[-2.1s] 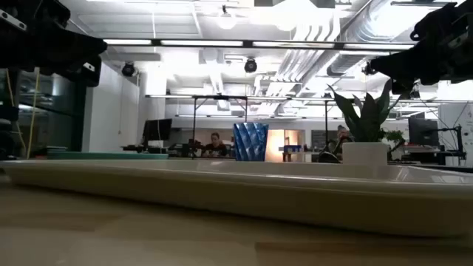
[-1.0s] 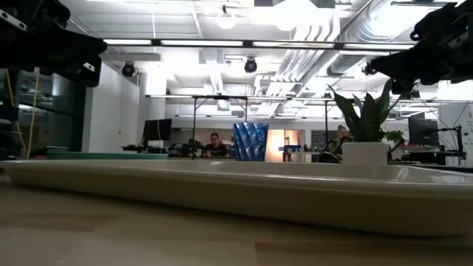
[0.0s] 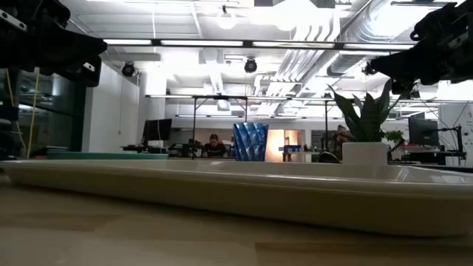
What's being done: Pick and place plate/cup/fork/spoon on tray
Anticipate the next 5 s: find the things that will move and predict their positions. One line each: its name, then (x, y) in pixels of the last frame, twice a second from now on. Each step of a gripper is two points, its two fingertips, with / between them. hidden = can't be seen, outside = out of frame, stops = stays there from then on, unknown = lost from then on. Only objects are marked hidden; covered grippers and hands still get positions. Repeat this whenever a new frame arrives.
robot's left gripper: (104, 45)/(104, 45) (104, 45)/(104, 45) (104, 45)/(104, 45) (104, 45)/(104, 45) (104, 45)/(104, 45) (104, 43)/(104, 43) (104, 39)/(104, 39) (133, 61)/(131, 58) (118, 140)/(116, 139) (109, 155)/(110, 158) (115, 142)/(116, 145)

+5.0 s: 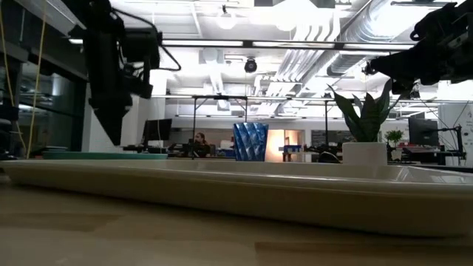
teal plate: (105, 159) (105, 159) (105, 159) (106, 158) (112, 152) (134, 120) (171, 106) (197, 124) (221, 151) (229, 162) (229, 162)
robot's left gripper: (115, 142)/(116, 145) (95, 144)/(92, 143) (102, 151)/(100, 153) (100, 163)/(97, 168) (107, 157)/(107, 157) (135, 106)/(135, 106) (139, 81)/(139, 81) (166, 160)/(166, 160) (178, 174)/(174, 178) (188, 68)/(169, 81) outside

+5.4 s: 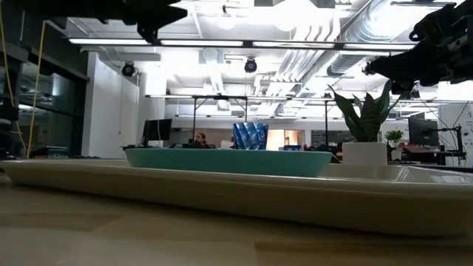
blue faceted cup: (251, 144) (251, 144) (251, 144) (251, 144) (256, 142) (282, 130) (308, 119) (347, 123) (359, 130) (355, 134) (353, 134)
robot's left gripper: (186, 11)/outside (187, 21)/(180, 8) (188, 26)/(185, 15) (188, 27)/(185, 17) (188, 31)/(185, 21) (188, 29)/(185, 18) (188, 31)/(185, 21) (188, 31)/(185, 20) (188, 33)/(185, 21) stops
robot's right gripper: (371, 65)/(371, 65) outside (277, 66)/(277, 67) (247, 111)/(249, 111) (250, 127)/(251, 125) (257, 133)/(257, 133) (278, 91)/(278, 91) (352, 105)/(352, 105) (360, 102)/(360, 102) (351, 109)/(351, 109) (351, 106)/(348, 109)

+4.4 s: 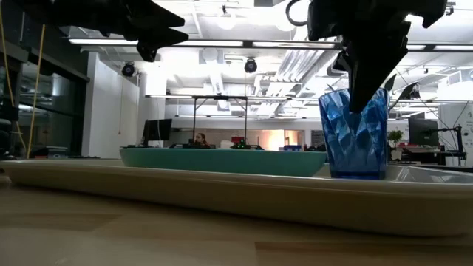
robot's left gripper: (187, 36)/(184, 24) (187, 36)/(184, 24) (187, 37)/(184, 26) (184, 45)/(180, 34) (184, 13)/outside (184, 17)/(177, 3) outside outside outside outside outside
robot's right gripper: (351, 106)/(351, 106) (351, 110)/(349, 111) (350, 56)/(345, 66) (391, 33)/(388, 43) (330, 25)/(329, 33) (315, 14)/(312, 24) (315, 14)/(312, 24) (315, 20)/(312, 30) (315, 23)/(312, 33) (316, 28)/(313, 38) (316, 32)/(313, 41)

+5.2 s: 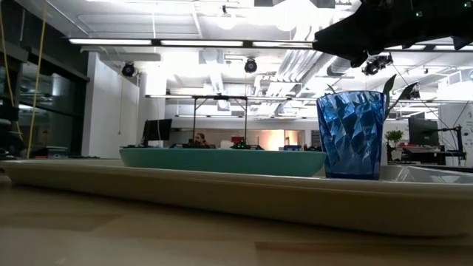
spoon with orange handle: hidden (46, 92) (81, 120) hidden hidden hidden hidden hidden hidden hidden hidden
robot's left gripper: outside outside (89, 119)/(89, 119) (126, 129)/(126, 129) (127, 156)/(127, 156) (139, 168)/(139, 168) (128, 171)/(128, 171) (130, 172)/(128, 171) (139, 169)/(128, 168) (136, 159)/(122, 158) (153, 103)/(139, 109)
robot's right gripper: (316, 32)/(313, 41) (316, 32)/(313, 41) (316, 37)/(313, 46) (316, 41)/(314, 50) (317, 46)/(314, 55) stops

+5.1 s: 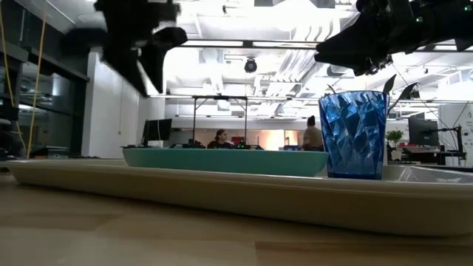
robot's left gripper: (159, 95)/(147, 99) (196, 10)/(187, 1) (171, 4)/outside (173, 13)/(166, 4) (173, 14)/(166, 5) (173, 15)/(166, 5) (173, 15)/(166, 5) (173, 16)/(166, 6) (173, 17)/(166, 6) (172, 18)/(165, 5) outside
robot's right gripper: (317, 44)/(314, 53) (315, 41)/(312, 51) outside/(312, 12) outside outside outside outside outside outside outside outside

